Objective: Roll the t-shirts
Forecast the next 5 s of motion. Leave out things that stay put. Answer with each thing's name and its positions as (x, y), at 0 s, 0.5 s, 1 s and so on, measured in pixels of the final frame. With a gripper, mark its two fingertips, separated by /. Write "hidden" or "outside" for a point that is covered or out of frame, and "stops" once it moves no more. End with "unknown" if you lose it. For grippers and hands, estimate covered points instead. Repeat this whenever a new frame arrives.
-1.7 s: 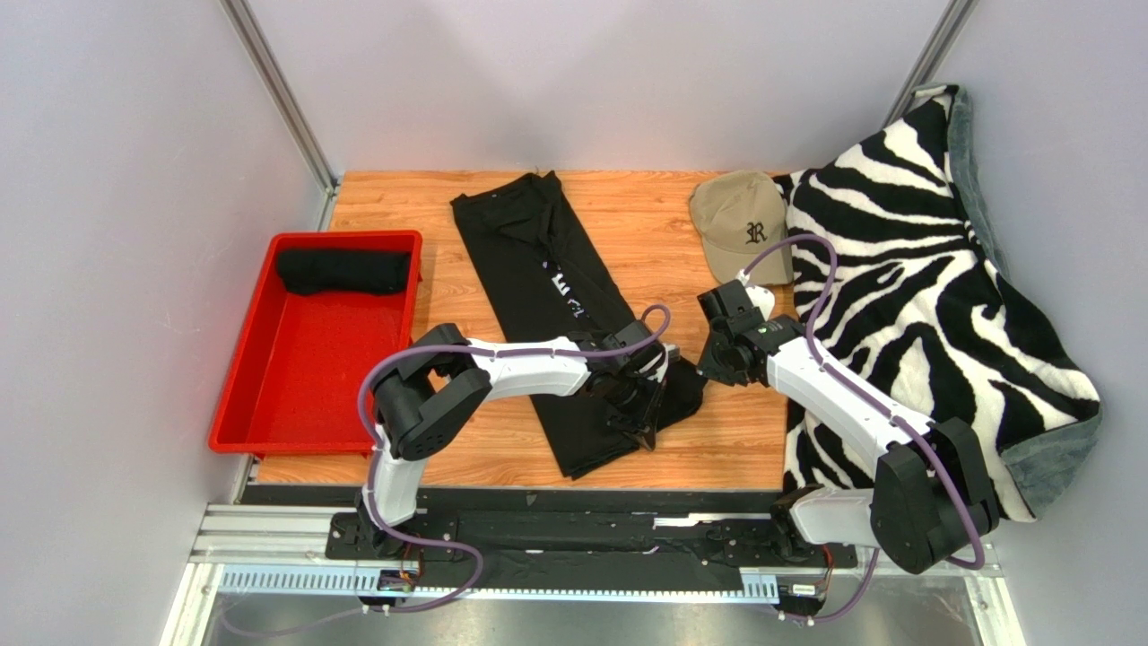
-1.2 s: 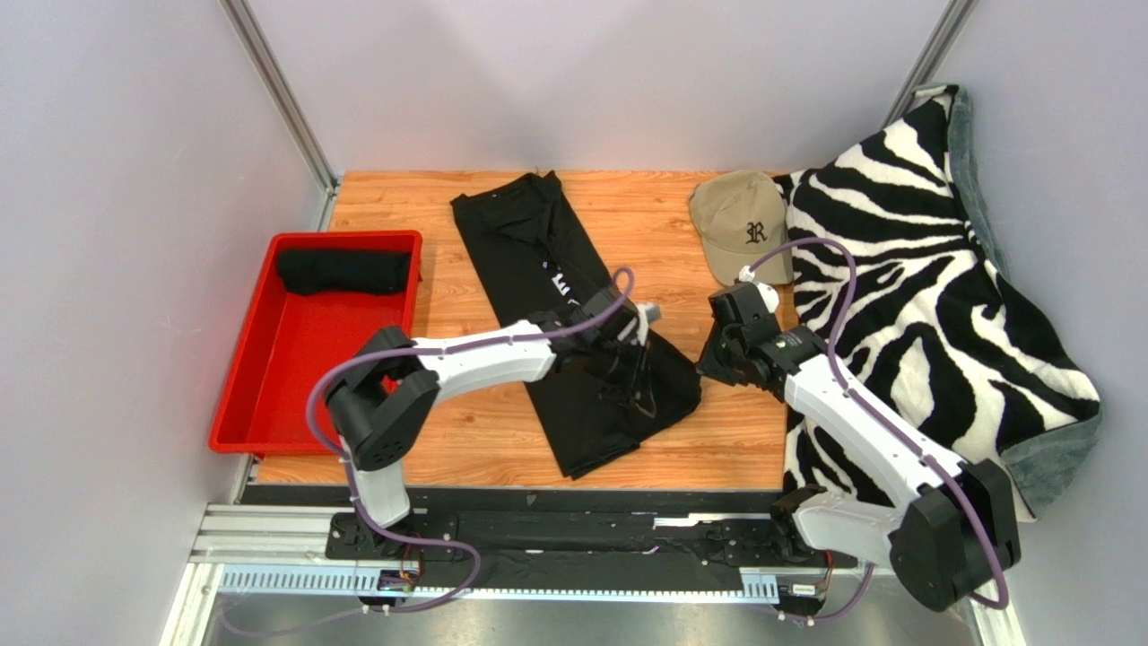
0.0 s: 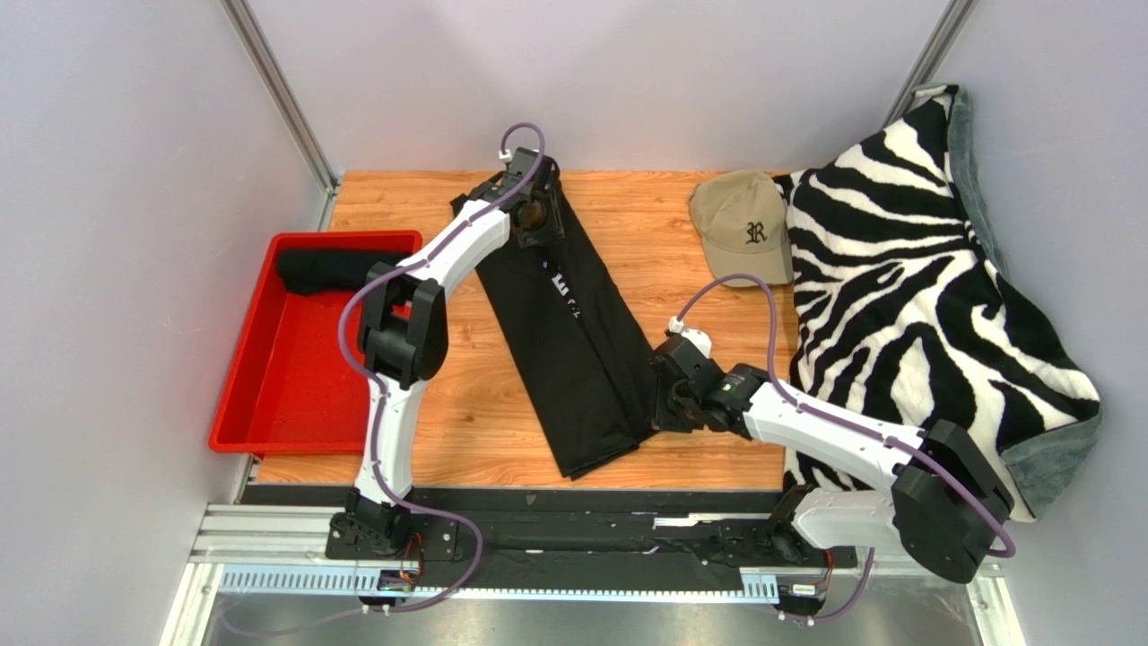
robot's left gripper: (544, 241)/(558, 238) (533, 248)/(545, 245) (537, 237)/(549, 233) (540, 230)/(551, 226) (541, 237)/(551, 233) (543, 234)/(543, 234) (532, 222)/(532, 222) (525, 226)/(525, 226) (521, 232)/(521, 232) (509, 241)/(522, 236) (550, 236)/(550, 236)
robot's right gripper: (653, 422)/(653, 422) (652, 421)/(652, 421) (651, 418)/(651, 418) (652, 419)/(652, 419) (652, 418)/(652, 418) (654, 416)/(654, 416) (657, 413)/(657, 413) (650, 416)/(650, 416) (640, 435)/(642, 435) (654, 406)/(680, 408) (666, 406)/(690, 411)

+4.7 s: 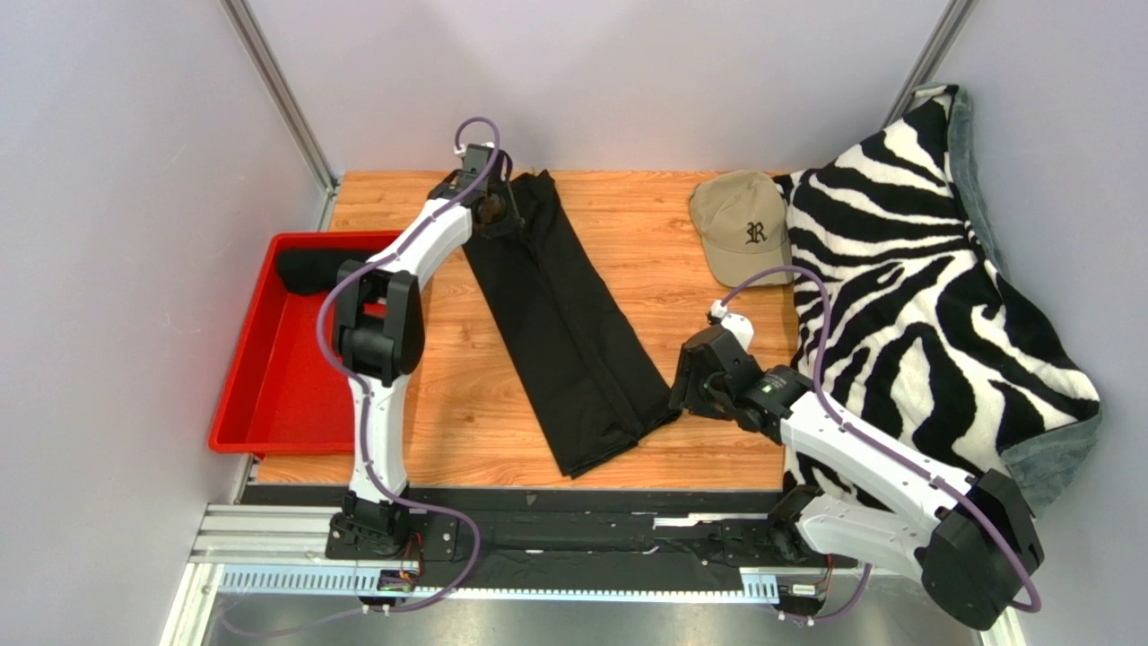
robot's left gripper: (511, 230)/(518, 228) (571, 269)/(571, 269) (570, 315)/(570, 315) (563, 299)/(564, 299) (509, 252)/(522, 245) (509, 237)/(519, 232) (502, 229)/(512, 223) (493, 215)/(507, 210) (506, 230)/(506, 230) (500, 214)/(500, 214) (486, 212)/(486, 212)
robot's right gripper: (670, 397)/(696, 402) (668, 414)/(685, 419) (687, 425)/(687, 425) (678, 416)/(703, 424) (675, 407)/(691, 412) (691, 424)/(691, 424) (698, 428)/(715, 434) (674, 368)/(692, 372) (667, 364)/(684, 367) (667, 367)/(683, 371) (670, 373)/(686, 377)

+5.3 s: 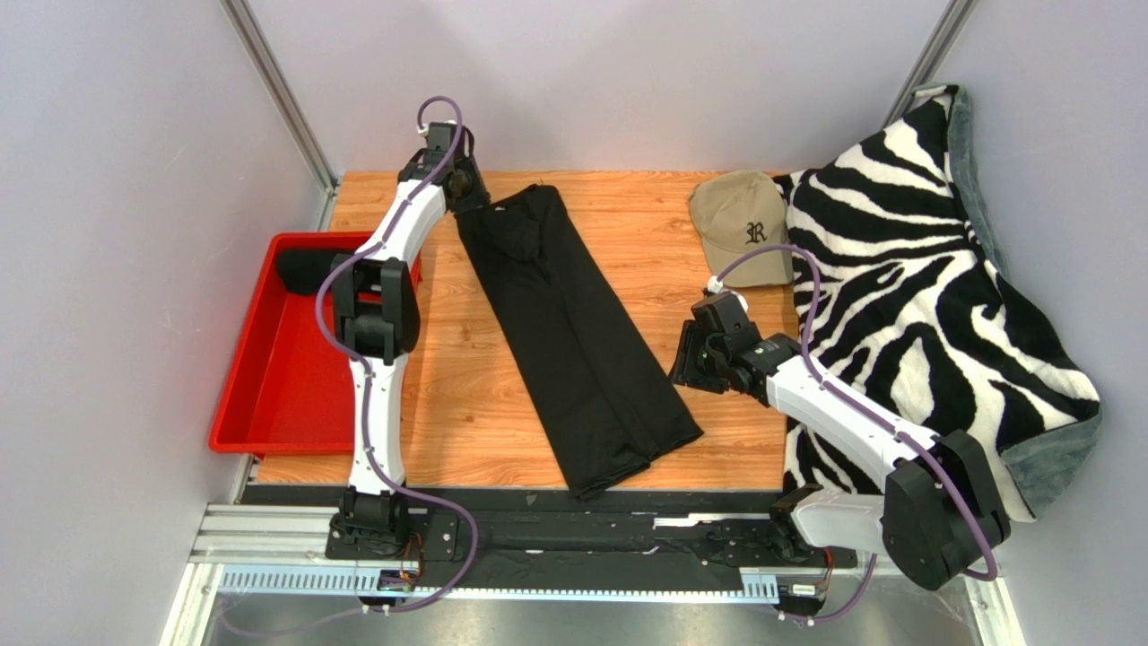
robot's left gripper: (476, 205)/(485, 201) (498, 214)/(514, 209) (529, 230)/(544, 227) (527, 240)/(528, 239) (519, 257)/(519, 257) (522, 279)/(522, 279) (512, 270)/(513, 269) (519, 225)/(525, 222) (515, 267)/(515, 267) (495, 268)/(505, 264) (538, 370)/(545, 369)
robot's right gripper: (671, 376)/(687, 380) (670, 376)/(686, 380) (670, 379)/(686, 383) (672, 383)/(687, 386) (674, 388)/(689, 391) (675, 388)/(690, 391) (676, 389)/(691, 392) (677, 390)/(693, 393) (678, 390)/(693, 393) (678, 388)/(694, 392) (687, 414)/(704, 419)

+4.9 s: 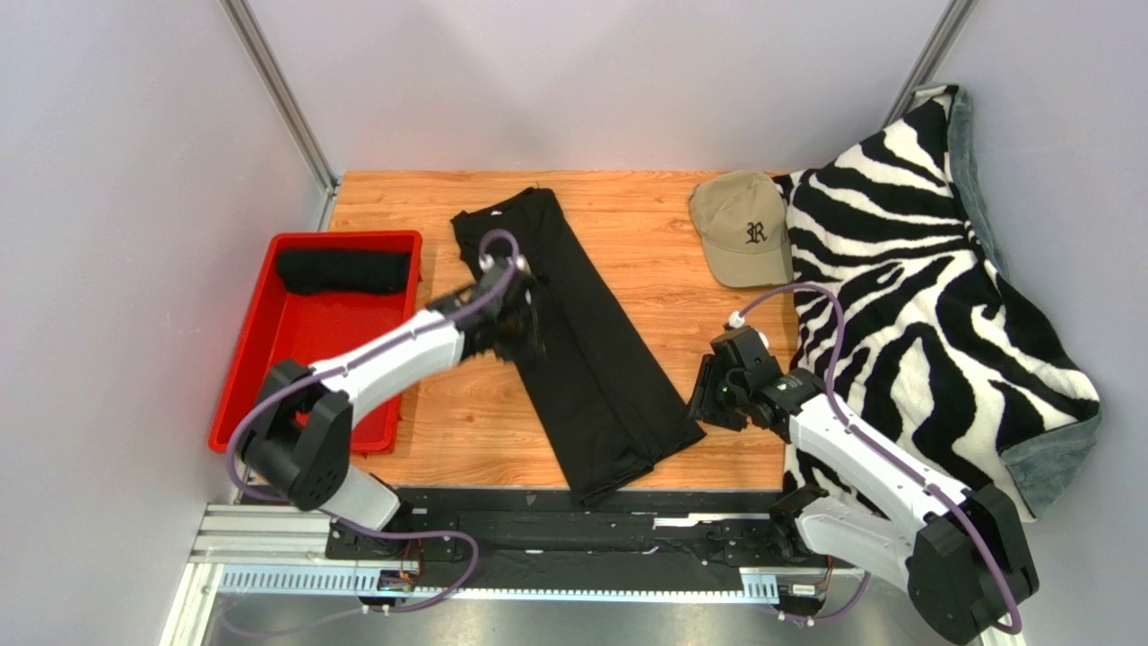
black t-shirt: (574, 346) (574, 346) (574, 346) (574, 346) (573, 344) (569, 333) (566, 324) stops
robot's left gripper: (536, 354)/(543, 352) (554, 482)/(571, 486) (567, 493)/(585, 497) (577, 492)/(592, 496) (590, 492)/(590, 492) (583, 458)/(583, 458) (565, 442)/(565, 442) (557, 434)/(559, 433) (535, 435)/(557, 433) (547, 424)/(571, 429) (555, 426)/(574, 432)
robot's right gripper: (686, 412)/(703, 417) (689, 437)/(706, 444) (686, 436)/(701, 443) (691, 433)/(706, 440) (694, 421)/(696, 422) (679, 395)/(681, 396) (661, 366)/(661, 367) (650, 358)/(651, 359) (645, 350)/(645, 350) stops

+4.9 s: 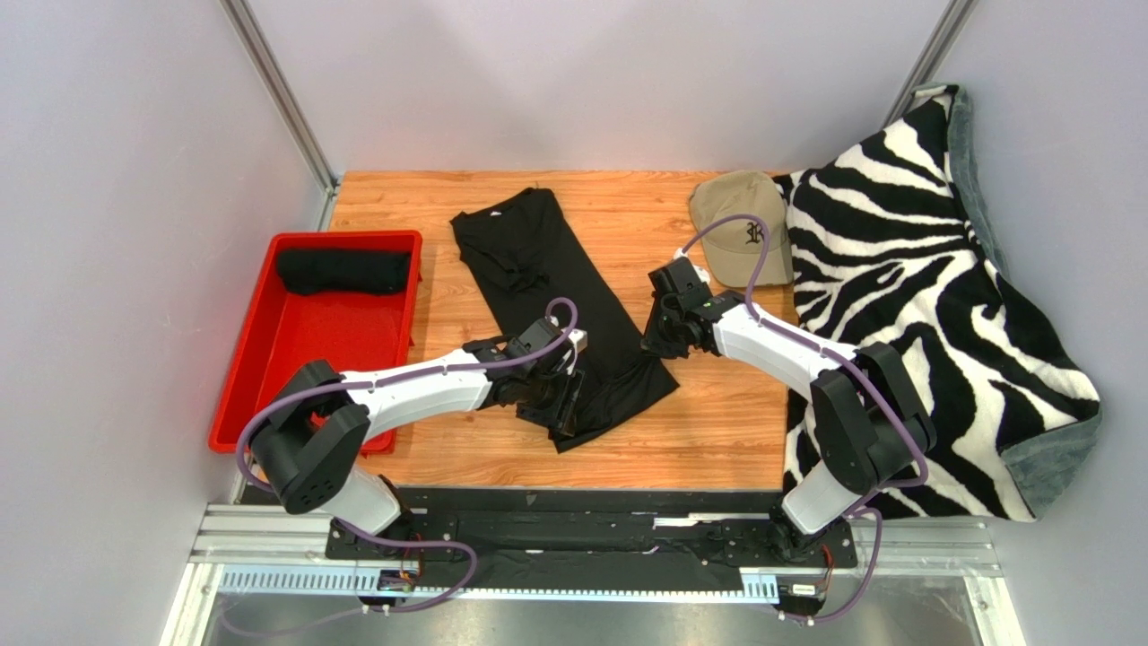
robot's left gripper: (553, 425)/(573, 432) (561, 435)/(563, 435) (561, 422)/(561, 422) (555, 419)/(556, 419) (553, 417)/(571, 423) (561, 422)/(563, 422) (558, 411)/(558, 411) (551, 408)/(551, 408) (552, 394)/(552, 394) (537, 397)/(557, 402) (549, 409)/(549, 409)

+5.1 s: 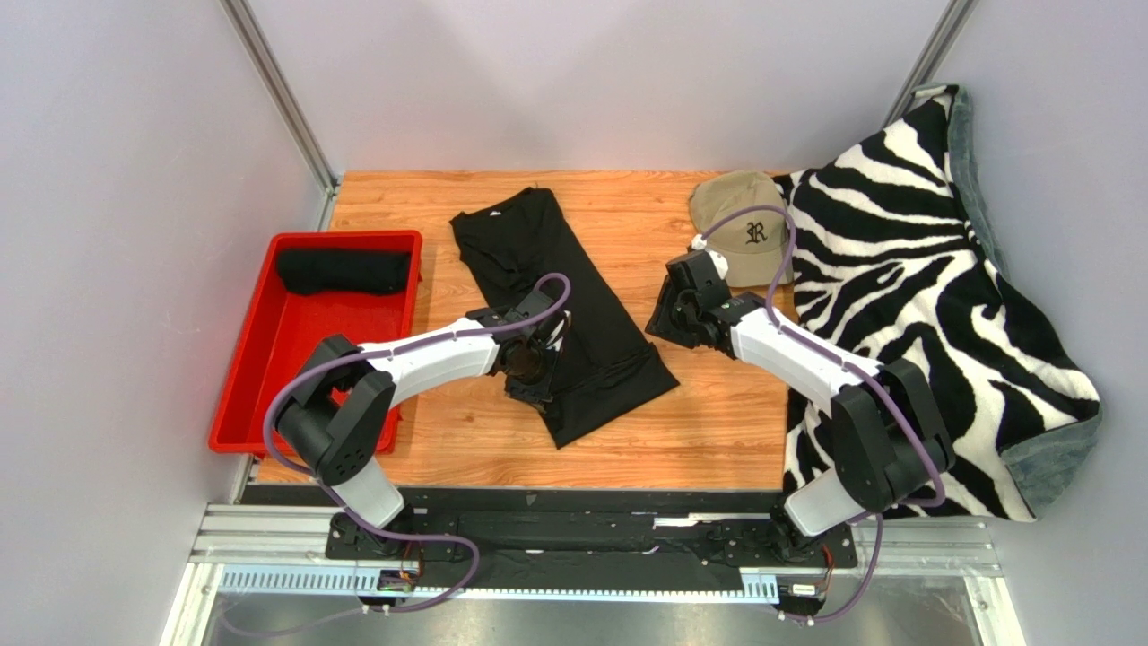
robot's left gripper: (546, 408)/(546, 408) (535, 405)/(535, 405) (587, 382)/(587, 382) (611, 389)/(611, 389) (600, 377)/(600, 377) (569, 413)/(569, 413) (556, 418)/(569, 421) (551, 441)/(570, 449) (558, 434)/(574, 444) (562, 437)/(565, 439) (571, 447)/(571, 447)
robot's right gripper: (649, 328)/(663, 333) (642, 367)/(656, 370) (644, 354)/(652, 356) (648, 357)/(651, 358) (643, 348)/(648, 350) (630, 377)/(635, 378) (649, 360)/(660, 364) (669, 378)/(684, 385) (668, 381)/(682, 388) (667, 378)/(678, 384) (681, 376)/(681, 376)

